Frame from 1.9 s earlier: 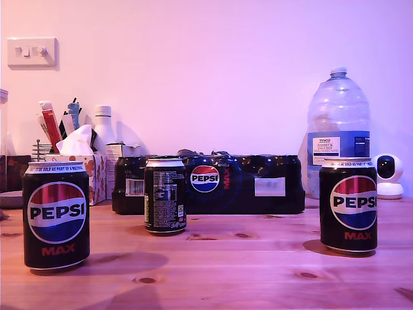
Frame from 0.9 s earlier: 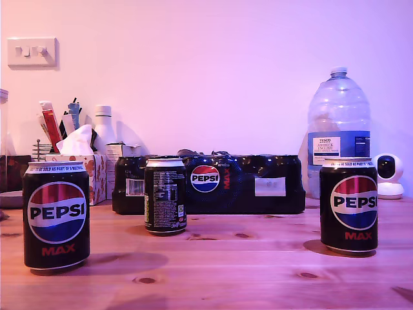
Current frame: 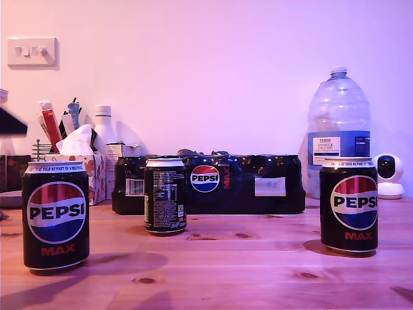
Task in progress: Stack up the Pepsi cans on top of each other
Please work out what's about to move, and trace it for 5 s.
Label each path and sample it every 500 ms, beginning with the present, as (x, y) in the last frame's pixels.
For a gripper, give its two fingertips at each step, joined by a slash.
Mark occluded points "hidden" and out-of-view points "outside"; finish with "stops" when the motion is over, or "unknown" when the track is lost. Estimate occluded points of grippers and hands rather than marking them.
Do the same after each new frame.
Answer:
black Pepsi Max can: (56, 218) (56, 218) (56, 218) (56, 218) (56, 218) (74, 186) (93, 155) (111, 124) (141, 69) (160, 105) (167, 111)
left gripper: (27, 130)/(23, 132) (30, 130)/(26, 134) (52, 162)/(39, 163) (74, 194)/(52, 192) (97, 227)/(65, 221) (112, 197)/(80, 195) (127, 167)/(95, 169) (142, 138)/(110, 143) (168, 82)/(137, 88) (184, 118)/(154, 121) (191, 124)/(161, 128)

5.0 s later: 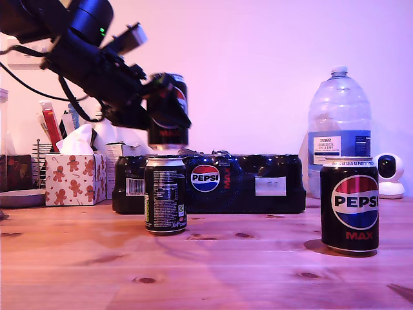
black Pepsi Max can: (167, 111) (167, 115) (167, 119) (167, 121) (170, 120) (173, 118) (170, 116) (166, 117) (165, 119) stops
left gripper: (191, 124)/(161, 128) (190, 128)/(160, 131) (190, 132)/(160, 135) (191, 133)/(160, 137) (194, 133)/(163, 136) (196, 131)/(166, 134) (193, 128)/(163, 132) (190, 129)/(160, 133) (189, 132)/(158, 136) (188, 134)/(157, 138) (192, 119)/(158, 123)

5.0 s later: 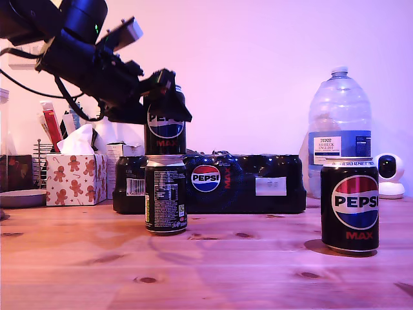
black Pepsi Max can: (349, 207) (349, 207) (349, 207) (349, 207) (349, 207) (349, 207) (350, 207) (352, 207) (355, 206) (352, 205) (341, 203)
left gripper: (192, 119)/(158, 123) (188, 60)/(157, 69) outside outside (121, 1)/(116, 1) outside outside outside outside outside outside
right gripper: outside outside (396, 136)/(400, 140) (378, 153)/(383, 157) (357, 173)/(364, 176) (349, 188)/(357, 192) (341, 201)/(352, 205) (334, 206)/(356, 208) (327, 211)/(360, 211) (318, 213)/(358, 212) (308, 210)/(348, 208)

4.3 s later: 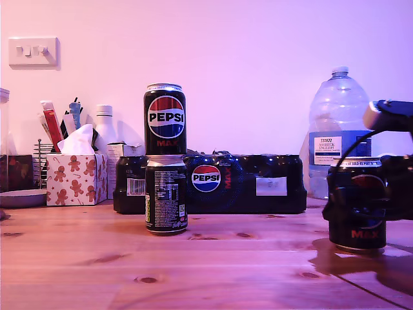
black Pepsi Max can: (357, 206) (345, 204) (334, 202) (317, 191) (277, 130) (239, 55) (212, 18) (192, 5) (170, 25) (162, 40) (165, 47)
right gripper: (323, 214)/(363, 213) (312, 211)/(352, 209) (302, 208)/(341, 206) (287, 197)/(326, 194) (248, 135)/(287, 136) (209, 57)/(247, 64) (183, 15)/(220, 25) (164, 2)/(201, 8) (140, 24)/(177, 32) (133, 44)/(170, 52) (137, 56)/(174, 62)

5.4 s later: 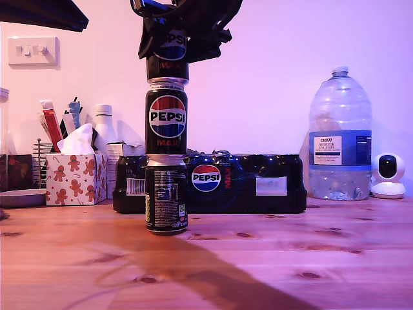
right gripper: (139, 56)/(176, 61) (137, 57)/(174, 62) (136, 57)/(174, 63) (136, 57)/(174, 63) (136, 57)/(174, 62) (136, 57)/(174, 62) (134, 48)/(175, 54) (131, 29)/(173, 37) (129, 19)/(170, 28) outside outside

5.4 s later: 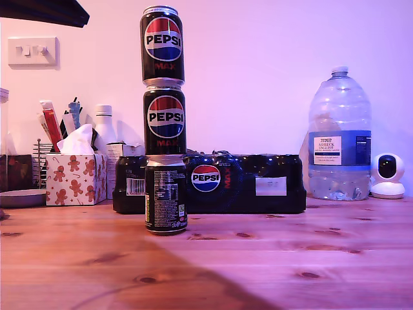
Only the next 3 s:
left gripper: (89, 17)/(83, 26) (82, 19)/(76, 28) (74, 21)/(68, 30) (57, 40)/(52, 46) (43, 56)/(39, 59) outside outside

